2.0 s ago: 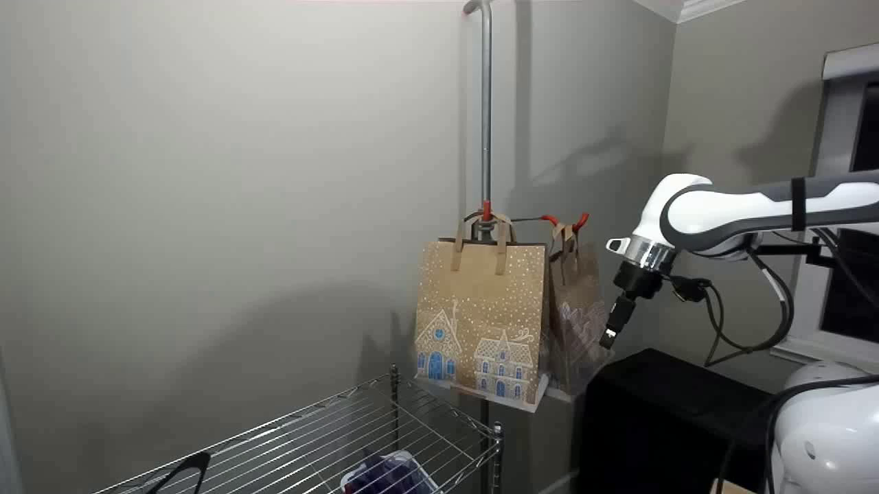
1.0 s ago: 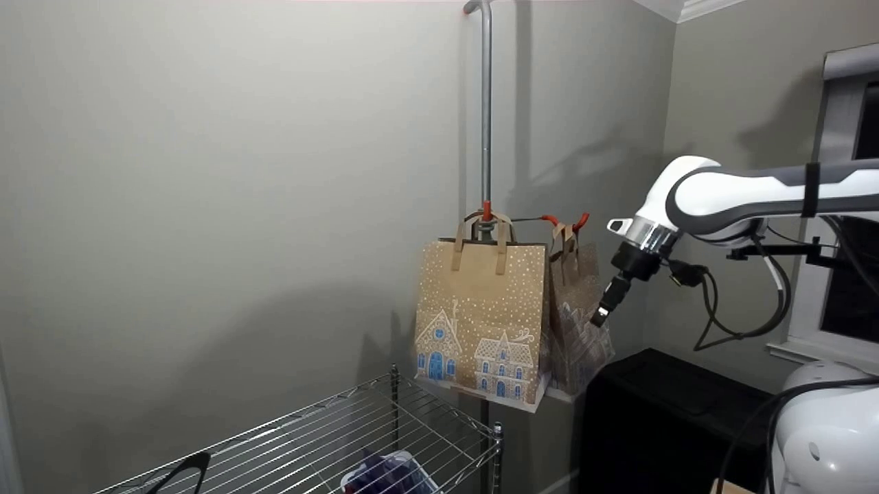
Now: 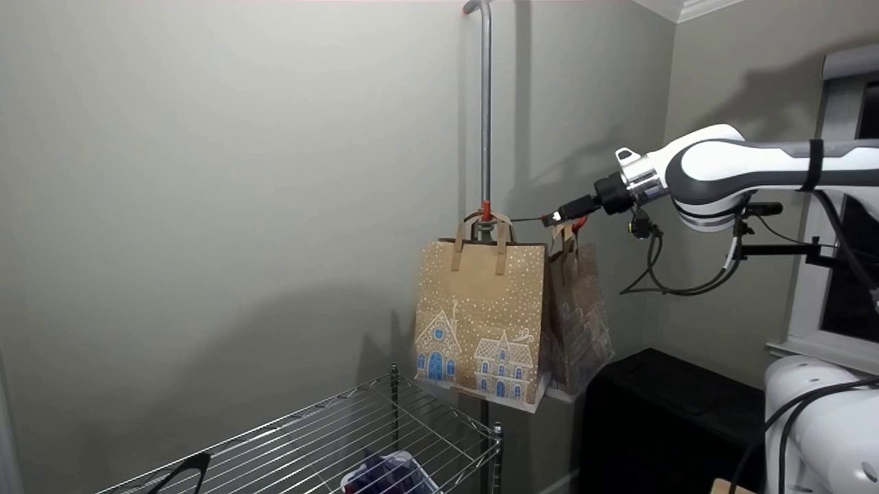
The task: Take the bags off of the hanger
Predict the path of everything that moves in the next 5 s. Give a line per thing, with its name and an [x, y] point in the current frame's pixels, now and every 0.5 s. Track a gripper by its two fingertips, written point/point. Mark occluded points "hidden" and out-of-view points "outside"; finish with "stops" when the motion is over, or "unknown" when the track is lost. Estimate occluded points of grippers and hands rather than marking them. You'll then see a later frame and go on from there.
brown paper bag with house print: [482, 318] [482, 318] [482, 318] [482, 318] [482, 318] [482, 318] [482, 318] [482, 318] [481, 317] [472, 306] [479, 293]
gripper: [552, 223]/[543, 223] [544, 222]/[536, 221] [546, 229]/[538, 228] [523, 240]/[519, 240] [524, 238]/[520, 238] [520, 219]/[514, 221] [518, 227]/[509, 229] [506, 226]/[498, 226] [494, 227]/[490, 226] [491, 222]/[491, 222] [498, 202]/[498, 202]

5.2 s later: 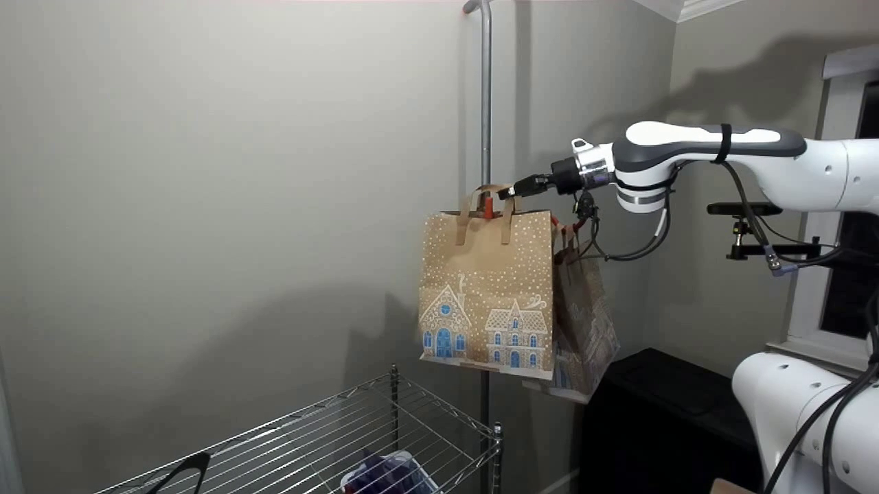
brown paper bag with house print: [486, 288] [489, 292] [488, 294] [492, 300] [489, 321] [487, 324] [466, 330] [420, 335] [367, 354] [333, 376] [311, 395]
brown paper bag with house print: [570, 321] [559, 319] [560, 320] [581, 328] [597, 325] [555, 326] [566, 326] [561, 321] [554, 320] [557, 322] [561, 323]
gripper: [499, 196]/[499, 196] [489, 195]/[489, 194] [485, 203]/[485, 202] [479, 197]/[479, 197] [471, 218]/[471, 218] [470, 218]/[470, 218] [458, 215]/[457, 216] [412, 212]/[411, 212] [363, 224]/[361, 224] [341, 218]/[338, 218] [320, 226]/[318, 226]

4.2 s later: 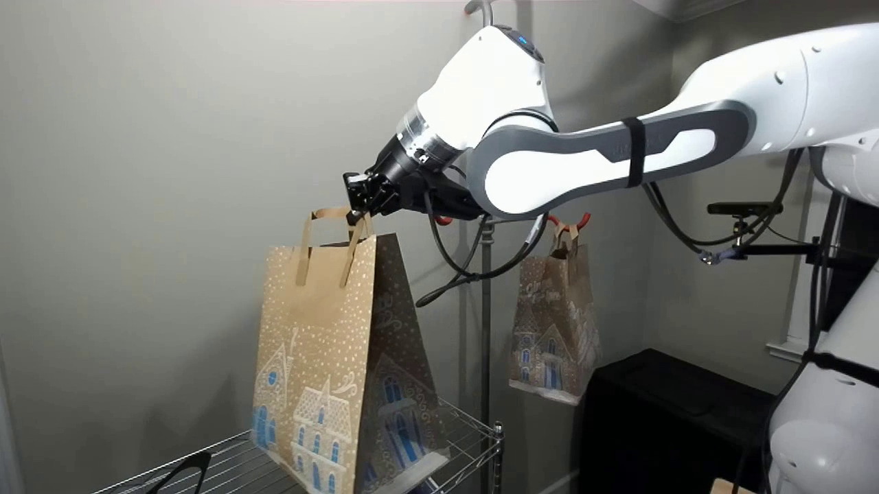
brown paper bag with house print: [346, 365] [324, 384] [302, 403] [288, 414] stops
gripper: [353, 221]/[351, 221] [330, 221]/[328, 221] [320, 227]/[315, 227] [328, 223]/[300, 219] [338, 216]/[293, 210] [406, 202]/[372, 196] [494, 233]/[467, 229] [557, 247]/[532, 243] [595, 248]/[568, 239] [606, 246]/[578, 235] [596, 247]/[565, 233]

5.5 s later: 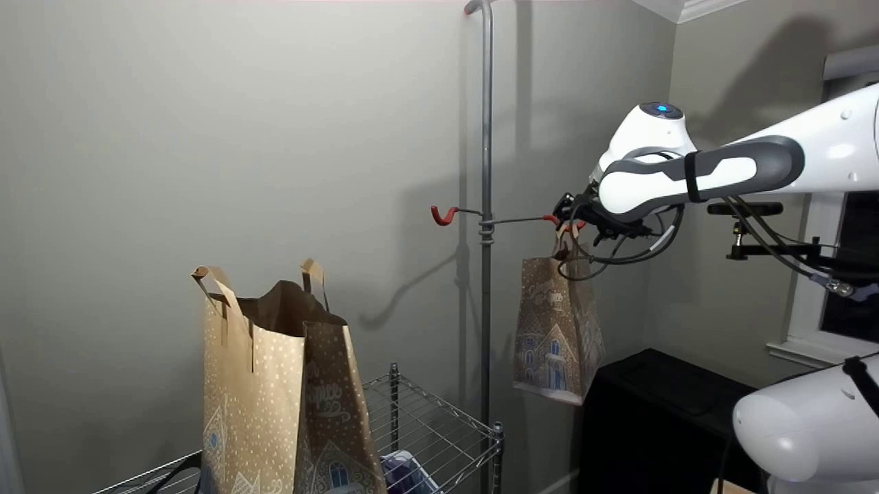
brown paper bag with house print: [558, 322] [554, 322] [563, 321] [554, 321] [557, 317] [560, 314] [565, 313] [569, 312] [574, 300] [593, 299] [578, 300]
gripper: [593, 243]/[559, 229] [588, 238]/[554, 226] [591, 238]/[555, 230] [588, 241]/[555, 231] [579, 237]/[548, 227] [569, 238]/[549, 232] [559, 235]/[554, 234] [561, 232]/[559, 232] [569, 214]/[567, 214] [580, 210]/[578, 209] [562, 205]/[560, 205]

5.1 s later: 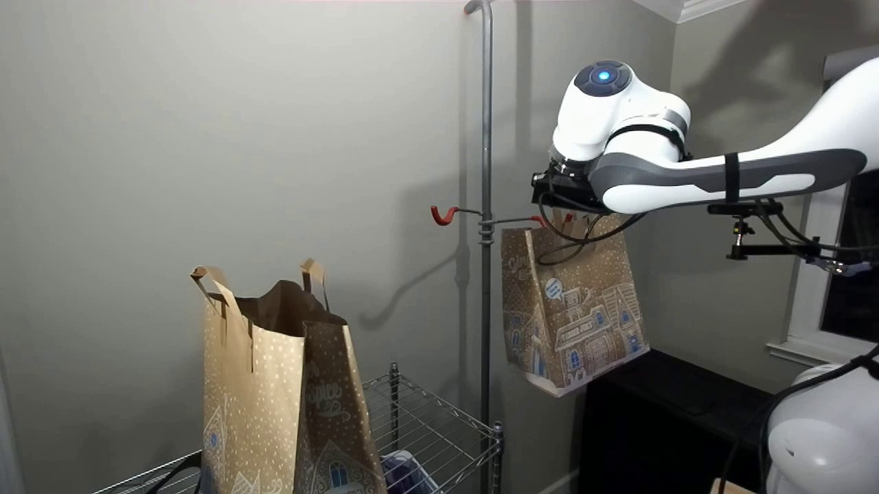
brown paper bag with house print: [571, 301] [542, 301] [512, 302] [480, 318] [447, 346] [422, 364] [428, 370] [433, 361] [423, 343] [418, 343] [425, 358]
gripper: [557, 203]/[555, 203] [576, 193]/[574, 193] [537, 186]/[536, 186] [487, 187]/[485, 186] [437, 206]/[435, 206] [405, 220]/[403, 220] [410, 239]/[409, 239] [418, 247]/[417, 247] [410, 238]/[409, 238] [406, 236]/[403, 236] [413, 231]/[402, 231]

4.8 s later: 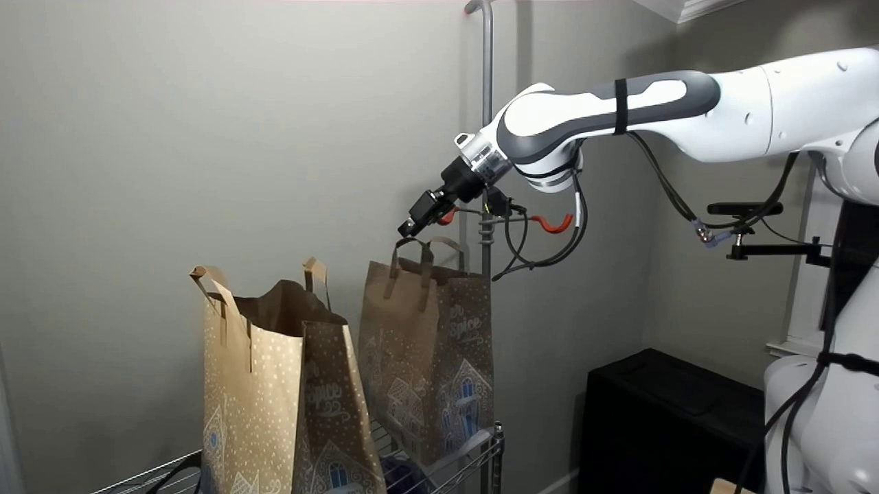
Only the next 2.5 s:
gripper: [410, 235]/[402, 235] [419, 215]/[404, 214] [444, 177]/[430, 176] [464, 168]/[447, 168] stops

